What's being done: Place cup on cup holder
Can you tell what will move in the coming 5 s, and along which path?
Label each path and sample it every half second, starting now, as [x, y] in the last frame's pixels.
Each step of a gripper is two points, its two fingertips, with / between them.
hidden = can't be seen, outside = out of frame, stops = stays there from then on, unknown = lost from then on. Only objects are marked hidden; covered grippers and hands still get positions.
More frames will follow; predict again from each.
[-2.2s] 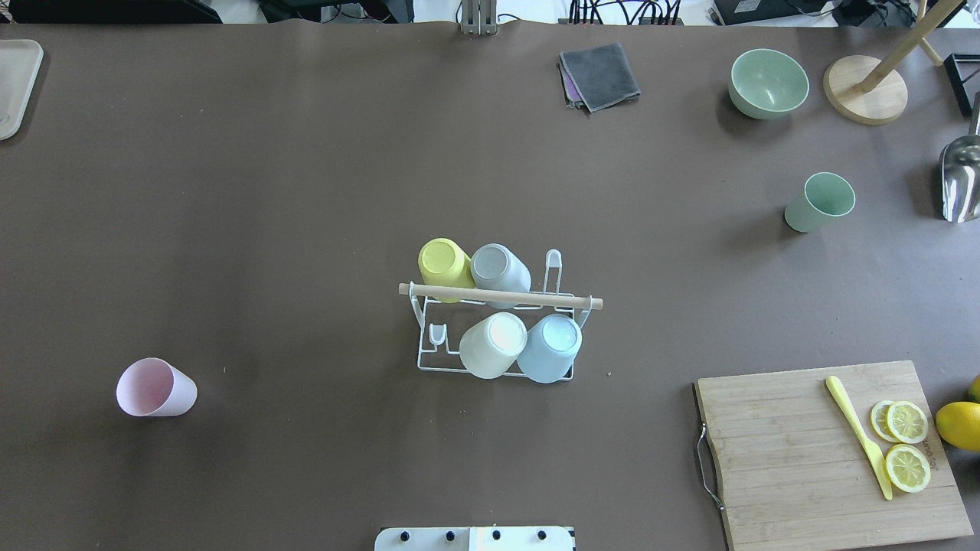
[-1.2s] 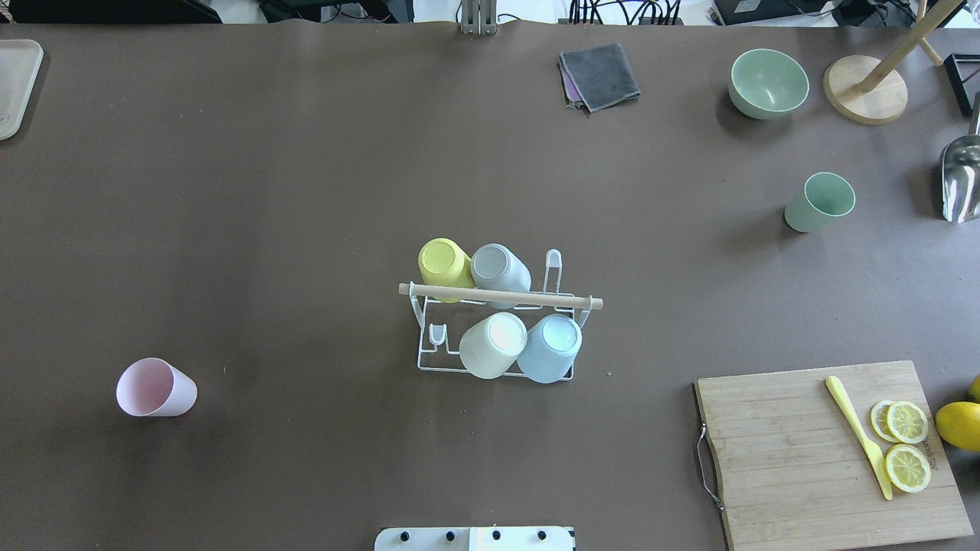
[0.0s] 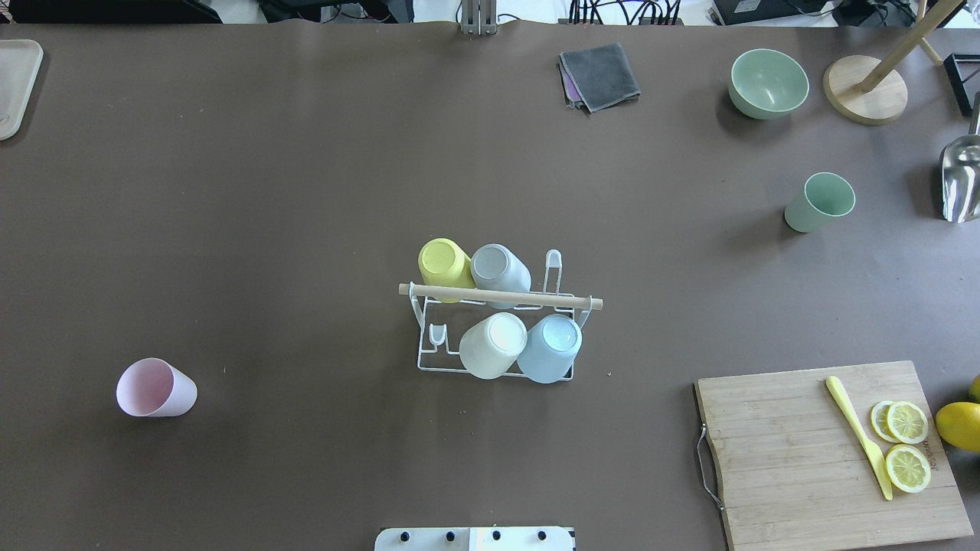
robot's left gripper: outside outside outside [18, 177]/[66, 213] [72, 228]/[117, 265] [103, 273]/[144, 315] [113, 297]/[156, 338] [139, 304]/[183, 344] [147, 335]/[187, 375] [145, 347]/[183, 388] [149, 357]/[185, 398]
robot's right gripper: outside [946, 207]/outside [873, 190]/[921, 170] [818, 172]/[865, 148] [799, 161]/[846, 137] [776, 161]/[821, 136] [795, 177]/[837, 148] [792, 193]/[827, 159] [792, 205]/[819, 169] [789, 216]/[813, 178] [791, 220]/[811, 180]

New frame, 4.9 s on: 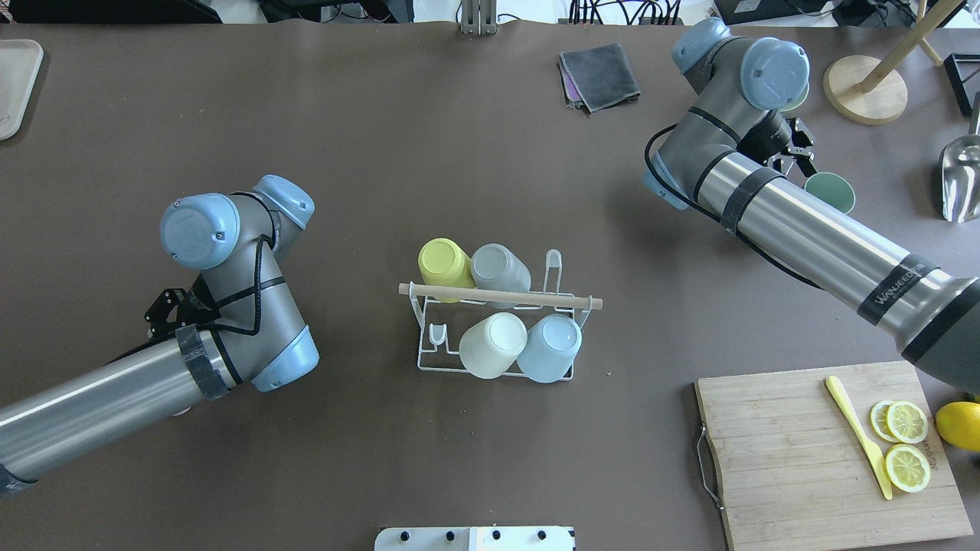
pink cup: [156, 389] hidden hidden hidden hidden hidden hidden hidden hidden [95, 331] [101, 279]
mint green cup: [819, 202] [819, 202] [819, 202] [819, 203] [819, 204] hidden hidden hidden [749, 121] [706, 96] [679, 93]
robot's left gripper: [148, 355]/[185, 397] [144, 361]/[180, 403] [136, 366]/[171, 408] [128, 371]/[163, 414] [124, 375]/[158, 418] [117, 378]/[150, 422] [110, 382]/[143, 425] [109, 389]/[138, 426] [105, 392]/[129, 427] [79, 334]/[99, 372] [55, 242]/[64, 286]
robot's right gripper: [790, 219]/[811, 180] [796, 224]/[814, 184] [804, 226]/[820, 185] [804, 230]/[820, 190] [809, 228]/[821, 193] [823, 212]/[832, 180] [826, 177]/[838, 143] [784, 153]/[797, 121] [737, 137]/[755, 108] [695, 109]/[716, 83] [689, 97]/[710, 71]

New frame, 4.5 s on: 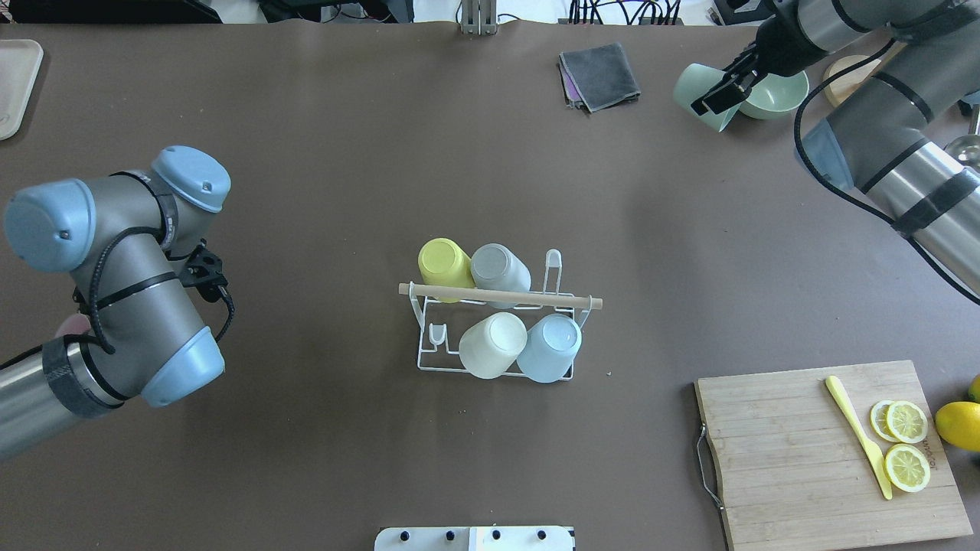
pink cup: [95, 334] [101, 281] [107, 228] [121, 183] [144, 159] [165, 152] [175, 147] [176, 151] [180, 156] [197, 167] [215, 179]
mint green cup: [707, 96] [680, 93] [652, 90] [632, 89] [602, 124] [580, 177] [551, 212] [548, 235] [547, 245] [557, 256] [568, 267]
robot's left gripper: [81, 338]/[101, 376] [54, 244]/[63, 288] [75, 201]/[79, 246] [105, 158]/[109, 204] [133, 133]/[137, 181] [157, 131]/[166, 178] [167, 127]/[179, 174] [171, 131]/[188, 179] [178, 130]/[198, 180] [203, 134]/[225, 185] [229, 155]/[250, 208]
robot's right gripper: [696, 110]/[717, 84] [690, 98]/[710, 72] [652, 95]/[672, 67] [615, 104]/[635, 76] [591, 137]/[608, 103] [566, 202]/[579, 159] [539, 235]/[552, 191] [534, 258]/[547, 214] [534, 269]/[546, 225] [537, 278]/[549, 234] [554, 287]/[566, 239]

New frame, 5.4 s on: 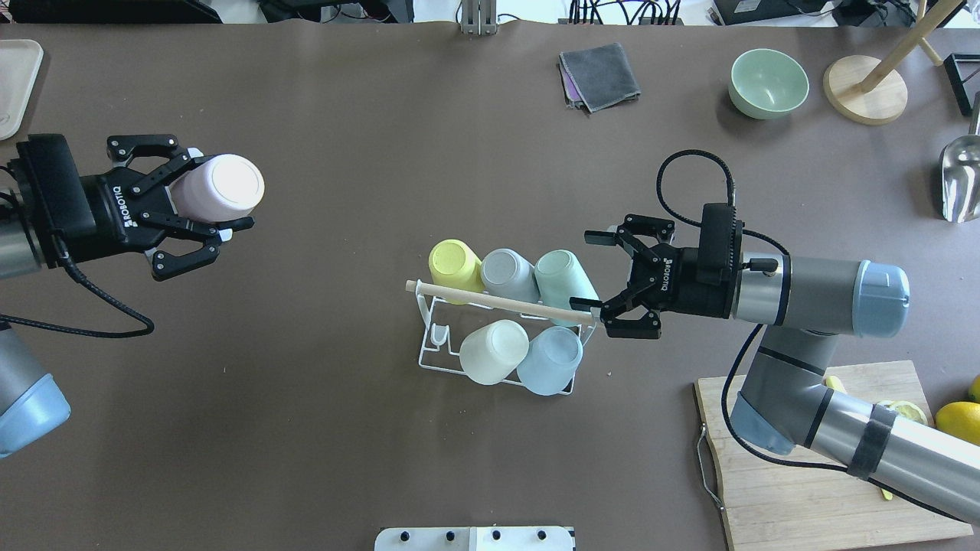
pink cup: [217, 188] [248, 215] [307, 253] [368, 293] [393, 306] [417, 320] [436, 329] [438, 331] stops
robot's left gripper: [235, 163]/[256, 218] [270, 185]/[288, 243] [340, 260]/[356, 320] [391, 261]/[406, 320] [427, 288]/[439, 343] [445, 304]/[456, 359] [454, 302]/[466, 355] [456, 300]/[468, 352] [450, 292]/[465, 351] [446, 284]/[464, 353] [434, 258]/[453, 326]
robot's right gripper: [570, 298]/[584, 238] [626, 291]/[636, 233] [689, 242]/[708, 196] [779, 221]/[804, 184] [874, 212]/[913, 190] [978, 220]/outside outside outside outside outside outside

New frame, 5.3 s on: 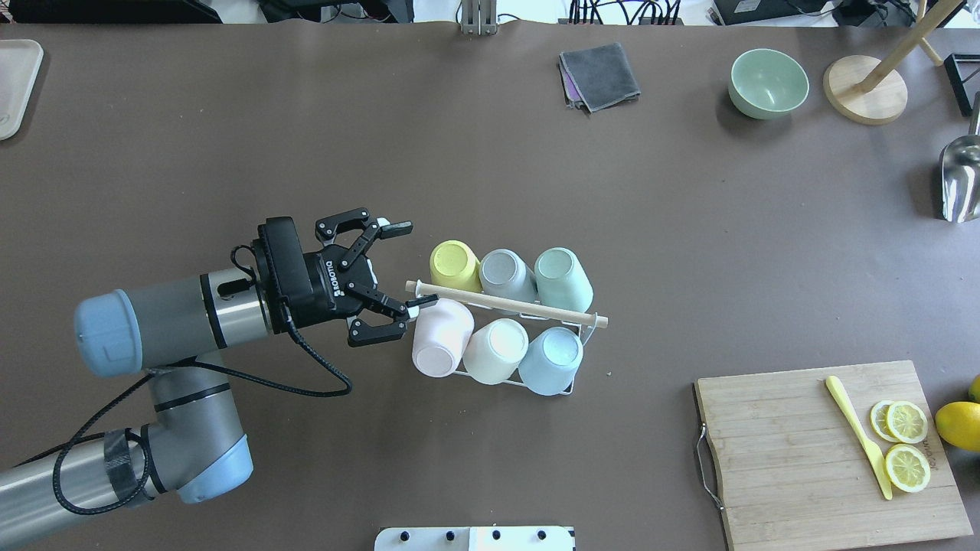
robot's left gripper: [415, 230]/[438, 297] [374, 187]/[404, 248] [311, 160]/[347, 213] [231, 161]/[272, 208] [162, 143]/[211, 187] [82, 135]/[138, 166] outside/[27, 144] outside outside outside outside

